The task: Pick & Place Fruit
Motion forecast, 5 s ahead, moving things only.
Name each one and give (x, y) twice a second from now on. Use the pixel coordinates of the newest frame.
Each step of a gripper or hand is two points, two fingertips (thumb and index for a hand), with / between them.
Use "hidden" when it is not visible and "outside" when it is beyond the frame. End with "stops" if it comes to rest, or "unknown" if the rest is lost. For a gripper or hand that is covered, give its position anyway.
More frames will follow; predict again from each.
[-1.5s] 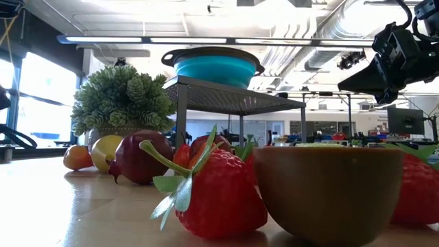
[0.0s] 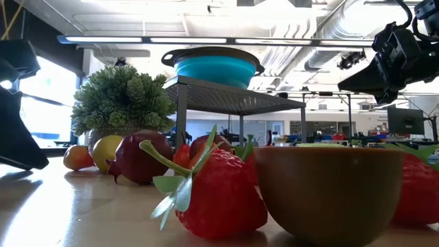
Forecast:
orange-red pear: (80, 158) (80, 158) (80, 158) (80, 158) (81, 159) (82, 159) (70, 153) (55, 145) (85, 115) (145, 69) (204, 24)
yellow lemon: (110, 154) (110, 154) (110, 154) (123, 154) (138, 154) (153, 153) (160, 153) (165, 153) stops
robot's left gripper: (41, 162)/(53, 162) (61, 161)/(72, 159) (71, 161)/(81, 160) (91, 163)/(101, 164) (90, 163)/(99, 165) (90, 166)/(95, 167) (74, 171)/(77, 169) (59, 173)/(54, 168) (95, 92)/(85, 75) (156, 25)/(155, 4) (212, 35)/(214, 19)
robot's right gripper: (339, 86)/(339, 86) (338, 82)/(338, 82) (338, 81)/(338, 81) (338, 81)/(338, 81) (338, 81)/(338, 81) (339, 86)/(339, 86) (339, 86)/(339, 86) (339, 86)/(339, 86) (339, 86)/(339, 86) (340, 64)/(340, 64) (348, 21)/(348, 21)

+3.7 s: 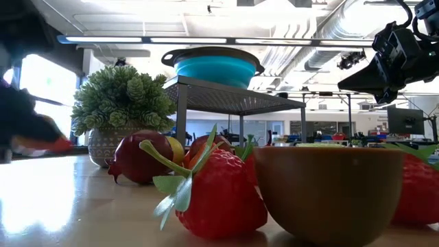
orange-red pear: (49, 142) (109, 97) (169, 51) (207, 26) (212, 30) (213, 26) (213, 21) stops
human hand: outside outside outside outside (331, 129)/(335, 134) (311, 121)/(314, 128) (374, 132)/(379, 141) outside outside outside outside
robot's left gripper: (72, 150)/(64, 141) (114, 44)/(107, 22) (185, 41)/(187, 23) (218, 38)/(221, 22) (219, 40)/(222, 25) (220, 33)/(224, 17) stops
robot's right gripper: (339, 86)/(339, 86) (339, 85)/(339, 85) (344, 44)/(344, 44) (347, 9)/(347, 9) (333, 10)/(333, 10) outside (253, 9)/(247, 17) (231, 14)/(228, 22) (229, 25)/(229, 27) (229, 22)/(229, 22) (229, 21)/(229, 21)

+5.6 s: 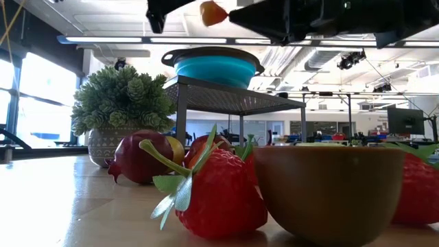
orange-red pear: (213, 14) (216, 30) (220, 46) hidden hidden hidden hidden hidden hidden hidden hidden
robot's right gripper: (230, 16)/(230, 16) (213, 18)/(213, 18) (221, 22)/(221, 22) (244, 61)/(244, 61) (244, 62)/(246, 61) (256, 11)/(256, 11) (270, 14)/(270, 14) (279, 5)/(279, 5) (264, 51)/(254, 62) (273, 130)/(259, 134) (268, 139)/(260, 141)

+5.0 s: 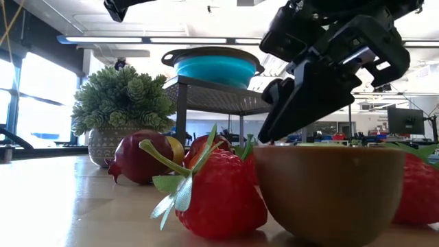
orange-red pear: (269, 159) (269, 154) (268, 150) (259, 66) (259, 2) (256, 4) (236, 6) (215, 35) hidden hidden hidden
robot's right gripper: (268, 139)/(260, 141) (263, 142)/(261, 142) (260, 131)/(260, 131) (253, 37)/(253, 37) outside outside outside (214, 22)/(214, 22) (210, 48)/(210, 48) (216, 58)/(216, 58) (215, 57)/(217, 58)

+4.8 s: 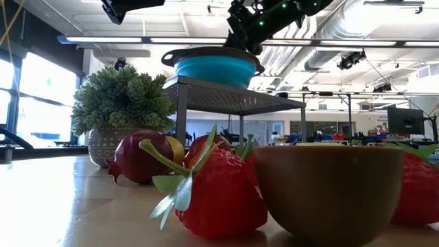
robot's left gripper: (164, 0)/outside (164, 0)/outside (164, 0)/outside (164, 0)/outside (164, 0)/outside (164, 0)/outside outside (164, 1)/outside (164, 2)/outside (160, 5)/outside (159, 8)/outside
robot's right gripper: (216, 58)/(216, 58) (214, 54)/(217, 56) (213, 45)/(213, 45) (218, 51)/(218, 51) (230, 42)/(230, 42) outside outside (309, 0)/(309, 0) (325, 1)/(325, 1) outside outside

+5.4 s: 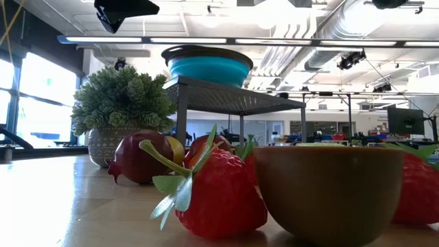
robot's left gripper: (158, 10)/outside (158, 10)/outside (158, 11)/outside (158, 12)/outside (157, 14)/outside (157, 14)/outside (157, 14)/outside (157, 14)/outside (156, 15)/outside (155, 18)/outside (155, 19)/outside
robot's right gripper: outside outside/(417, 96) outside/(397, 130) outside/(401, 161) outside/(404, 173) outside/(434, 175) outside outside/(432, 179) outside/(394, 157) outside/(414, 170) outside/(424, 170)

